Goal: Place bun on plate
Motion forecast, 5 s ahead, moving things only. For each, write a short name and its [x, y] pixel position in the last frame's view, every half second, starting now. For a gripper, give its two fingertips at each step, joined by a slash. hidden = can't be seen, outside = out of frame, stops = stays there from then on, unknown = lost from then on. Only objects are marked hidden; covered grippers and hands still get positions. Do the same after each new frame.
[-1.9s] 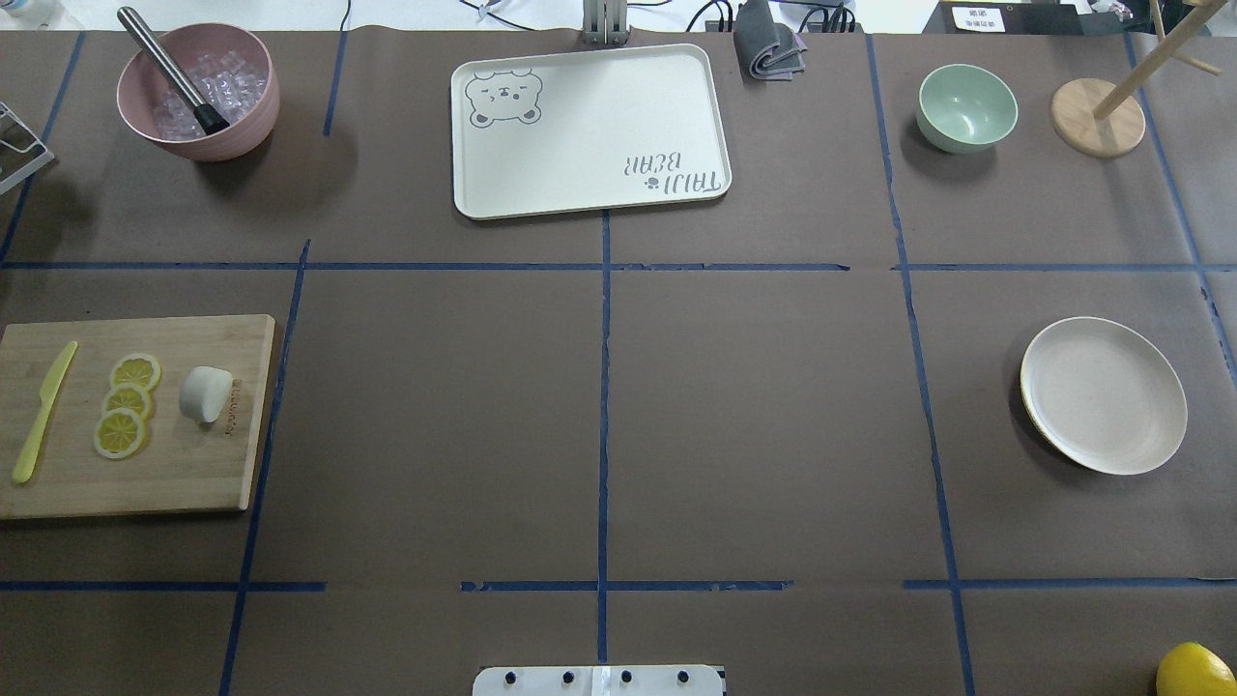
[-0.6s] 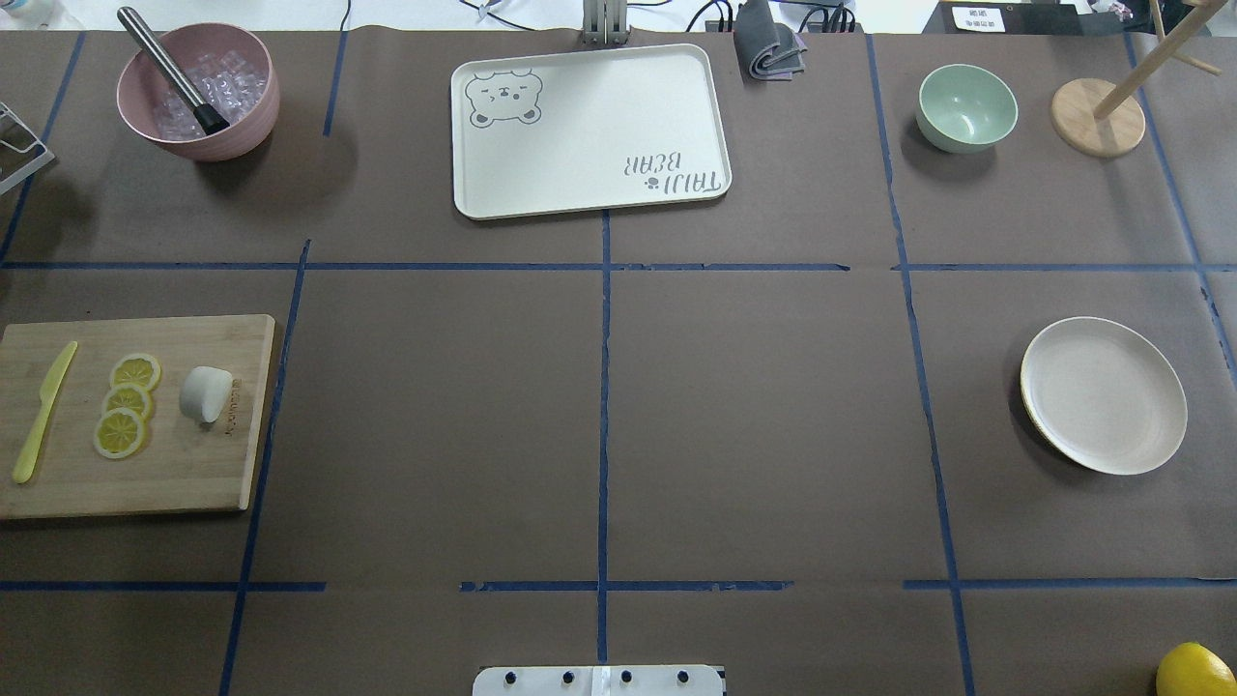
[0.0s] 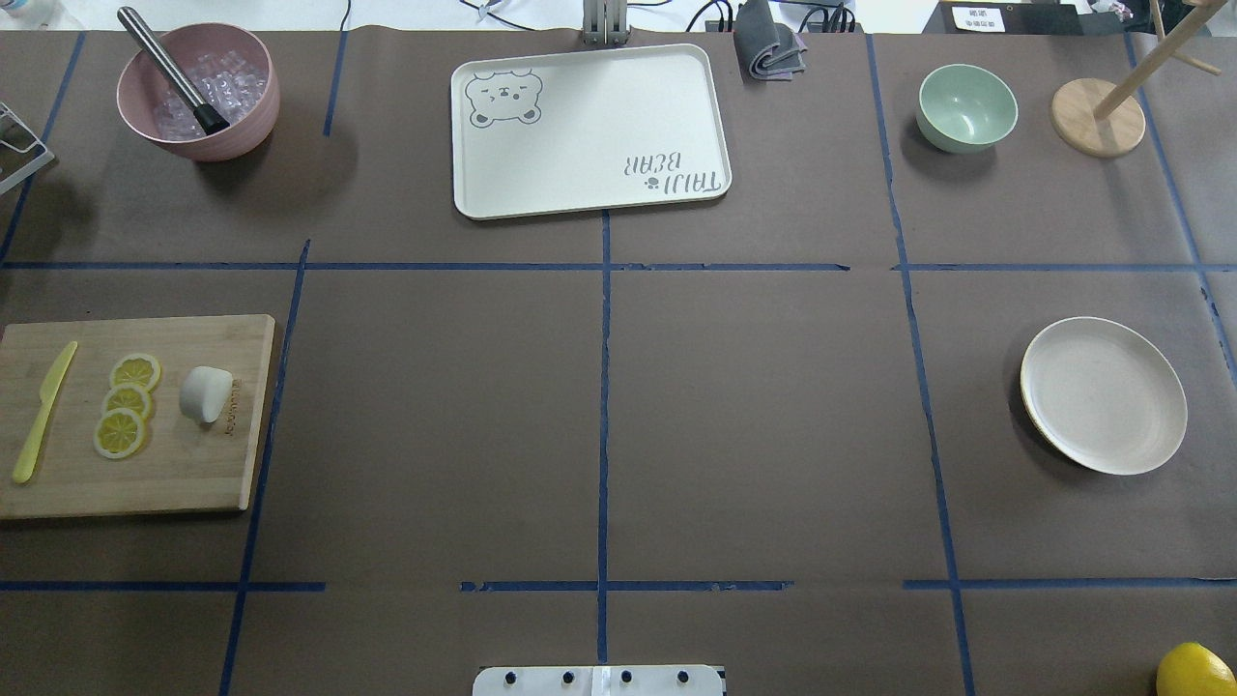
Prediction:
round cream plate: [1104, 394] [1104, 394] [1104, 394] [1104, 394] [1104, 394] [1104, 394] [1102, 394] [1091, 393] [1062, 371] [928, 333] [725, 319]
robot's right gripper: outside outside outside outside [1187, 353]/outside [1149, 372]/[1203, 377] [1141, 382]/[1187, 386] [1152, 389]/[1163, 390] [1130, 371]/[1133, 372] [987, 318]/[990, 319] [799, 332]/[802, 333]

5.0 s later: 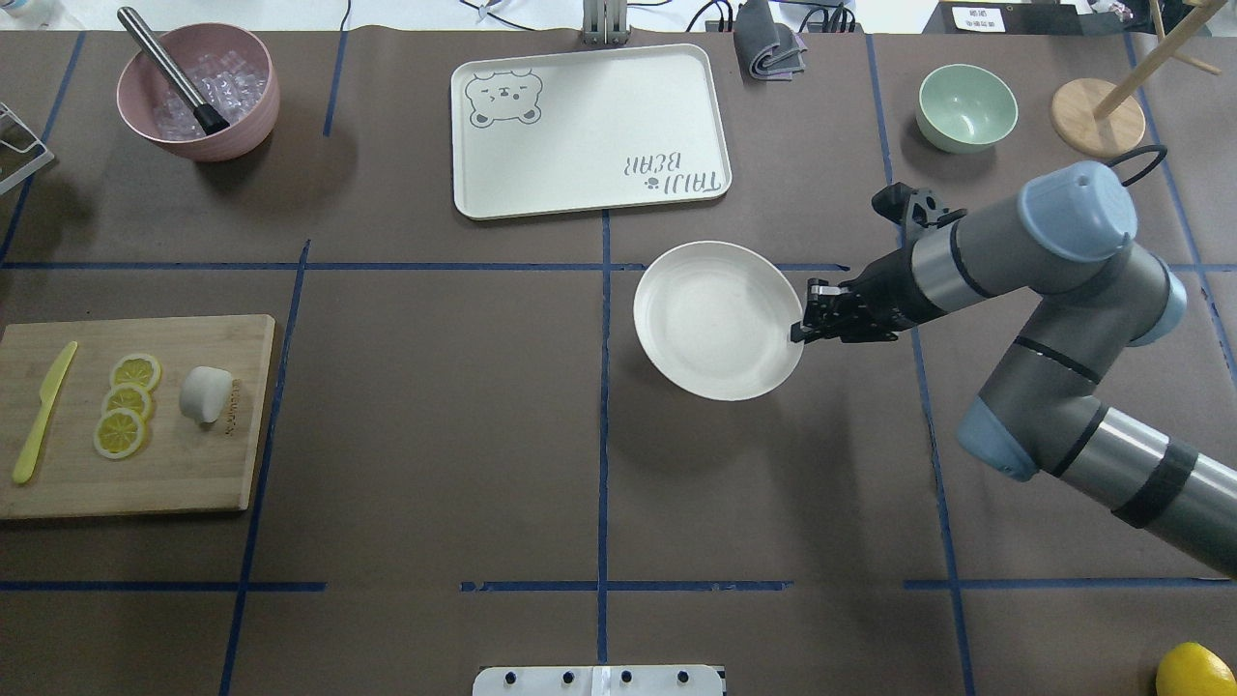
round cream plate: [719, 321] [636, 351] [613, 370] [610, 379] stops
robot's left gripper: outside outside outside outside outside outside outside/[59, 363] [156, 371]/[226, 378] [173, 381]/[242, 390] [173, 383]/[240, 392] [184, 386]/[235, 393]
robot's right gripper: [796, 333]/[799, 334] [715, 360]/[718, 361] [694, 376]/[697, 377] [689, 386]/[693, 386] [671, 375]/[710, 385] [760, 299]/[823, 326] [927, 286]/[990, 307] [994, 299]/[1057, 313] stops

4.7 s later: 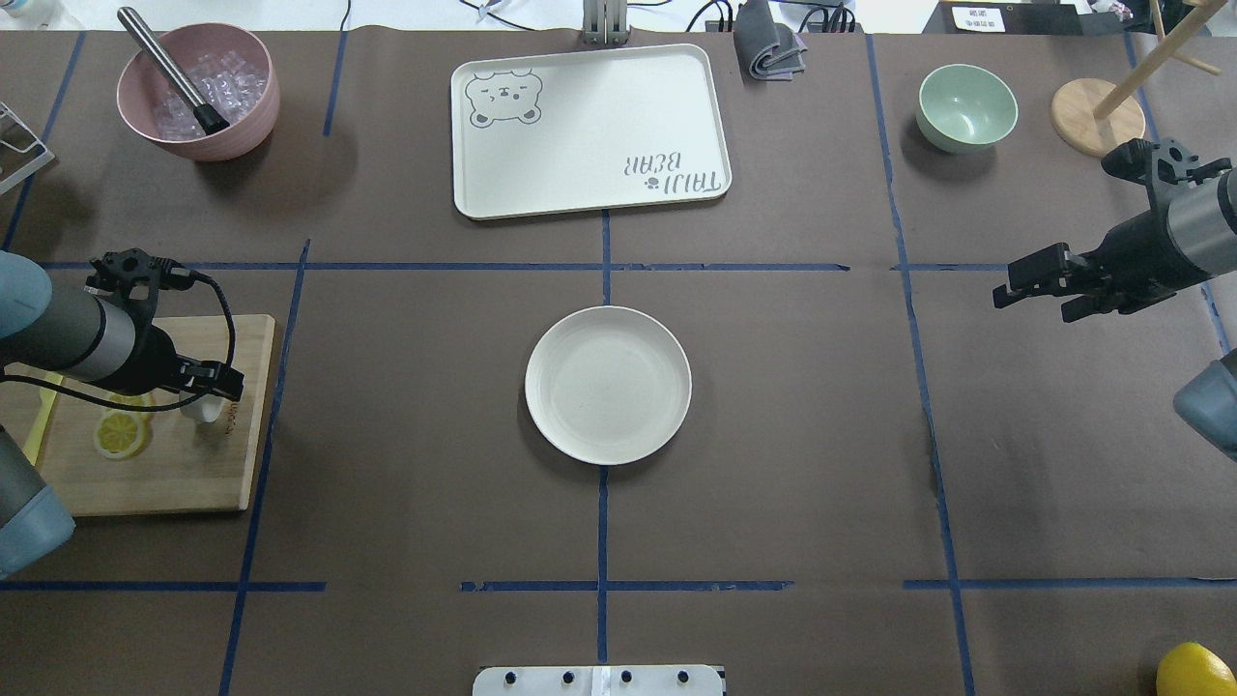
white bun: [205, 394] [206, 394] [214, 391] [312, 375] [471, 368] [597, 379] [604, 394] stops
robot's left gripper: [178, 384]/[238, 392] [189, 387]/[232, 392] [205, 386]/[230, 389] [284, 358]/[302, 359] [497, 359]/[515, 355] [592, 378]/[610, 373] [597, 389]/[617, 385] [592, 394]/[622, 388] [578, 396]/[636, 383] [557, 394]/[629, 380] [433, 382]/[515, 380]

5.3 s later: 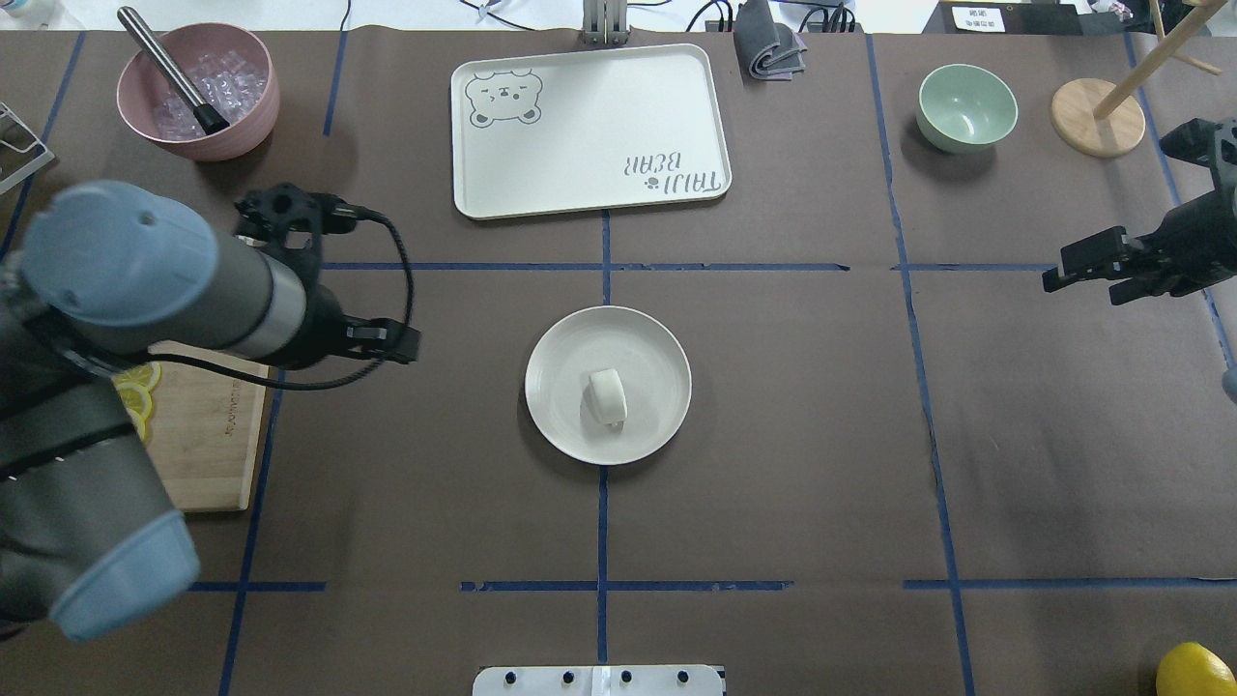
robot's left gripper: [322, 347]/[406, 353] [25, 277]/[106, 299] outside outside outside outside outside outside outside stops
robot's right gripper: [1047, 284]/[1109, 296] [1181, 256]/outside outside outside outside outside outside outside outside stops

